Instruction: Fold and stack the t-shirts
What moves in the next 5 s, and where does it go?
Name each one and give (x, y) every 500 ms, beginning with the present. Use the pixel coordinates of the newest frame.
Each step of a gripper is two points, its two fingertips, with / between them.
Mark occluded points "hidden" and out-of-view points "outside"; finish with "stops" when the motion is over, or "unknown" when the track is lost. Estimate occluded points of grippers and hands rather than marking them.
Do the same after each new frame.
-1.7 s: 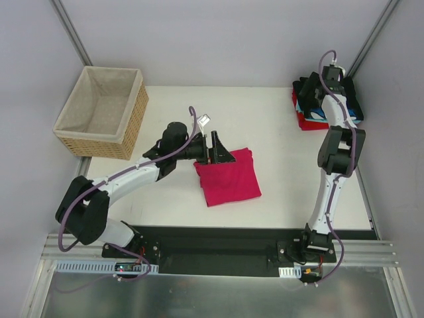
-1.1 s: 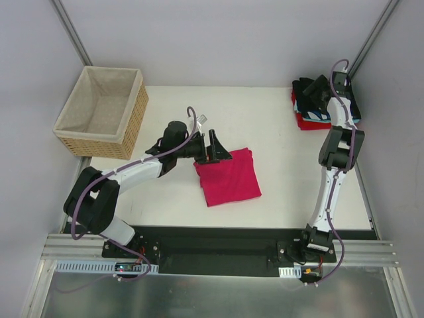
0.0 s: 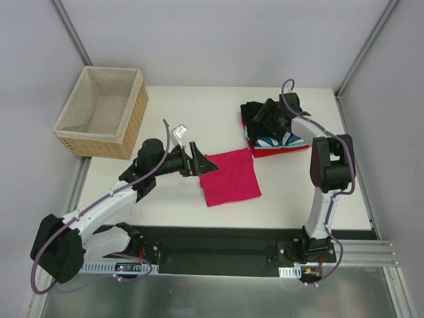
folded pink t-shirt: (229, 177) (224, 183) (221, 187) (221, 187) (221, 187) (221, 187) (218, 187) (210, 186) (204, 184) (202, 184) (202, 180)
stack of black, blue and red t-shirts: (274, 129) (271, 134) (268, 138) (268, 138) (268, 138) (268, 138) (268, 138) (268, 138) (268, 137) (267, 135) (266, 133)
robot's left gripper: (207, 167)/(218, 166) (202, 173)/(213, 172) (207, 192)/(220, 190) (188, 209)/(202, 203) (188, 213)/(203, 204) (199, 205)/(212, 196) (200, 206)/(200, 206) (185, 199)/(185, 199) stops
robot's right gripper: (252, 122)/(267, 133) (250, 134)/(268, 144) (264, 130)/(286, 136) (265, 156)/(287, 161) (266, 157)/(288, 162) (267, 158)/(289, 163) (261, 164)/(282, 168) (243, 177)/(260, 182) (224, 171)/(238, 178) (215, 162)/(224, 166) (220, 170)/(220, 170)

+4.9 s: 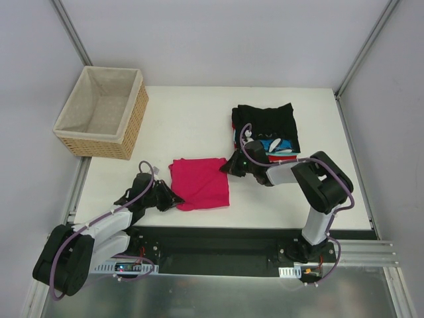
folded pink t-shirt: (200, 184) (207, 169) (214, 154) (233, 130) (246, 116) (259, 101) (264, 106) (266, 118) (270, 120) (270, 125) (269, 128)
robot's left gripper: (182, 201)/(182, 200) (182, 197)/(183, 197) (193, 161)/(193, 161) (210, 142)/(210, 142) (223, 118)/(224, 118) (238, 98)/(239, 98) (245, 126)/(245, 126) (254, 140)/(254, 140) (257, 137)/(257, 137) (248, 142)/(263, 137) (242, 132)/(258, 127)
robot's right gripper: (220, 169)/(220, 169) (220, 160)/(220, 160) (235, 138)/(235, 138) (254, 115)/(254, 115) (271, 96)/(271, 96) (285, 82)/(285, 82) (285, 97)/(285, 97) (287, 101)/(287, 101) (292, 101)/(292, 101) (287, 104)/(303, 115) (285, 74)/(304, 84)

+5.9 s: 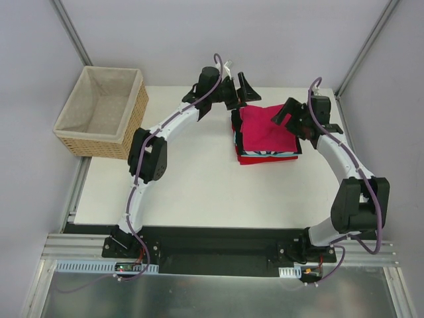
robot's left gripper: (248, 104)/(261, 97) (263, 105)/(273, 98) (256, 117)/(266, 109) (246, 115)/(256, 107) (240, 112)/(252, 105) (223, 145)/(238, 141) (214, 158)/(230, 156) (216, 157)/(232, 156) stops
robot's right gripper: (272, 119)/(289, 129) (272, 134)/(290, 144) (272, 135)/(290, 145) (272, 144)/(289, 154) (270, 120)/(291, 127) (269, 106)/(290, 111) (269, 93)/(288, 99) (271, 93)/(290, 100) (270, 103)/(290, 109) (267, 108)/(286, 114) (267, 107)/(285, 113)

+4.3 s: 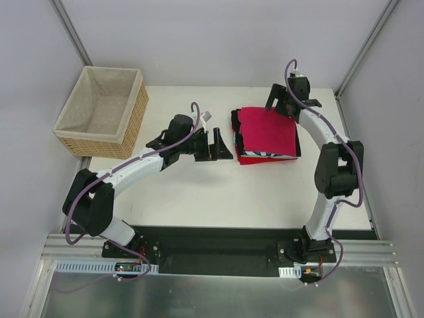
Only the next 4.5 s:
cloth-lined wicker basket: (103, 113) (103, 113) (103, 113) (103, 113) (103, 113) (104, 113) (113, 123) (131, 129) stops
robot's left gripper: (218, 158)/(233, 156) (219, 159)/(234, 157) (210, 150)/(227, 149) (150, 120)/(173, 114) (120, 113)/(143, 107) (126, 124)/(130, 123) (147, 126)/(148, 126) (164, 137)/(165, 137) (153, 139)/(175, 136) (170, 129)/(194, 129)
robot's right gripper: (268, 107)/(287, 113) (266, 107)/(284, 114) (265, 84)/(287, 89) (241, 121)/(264, 120) (233, 149)/(255, 145) (239, 149)/(262, 145) (238, 151)/(261, 147) (237, 154)/(259, 150) (239, 154)/(262, 150) (241, 151)/(265, 147)

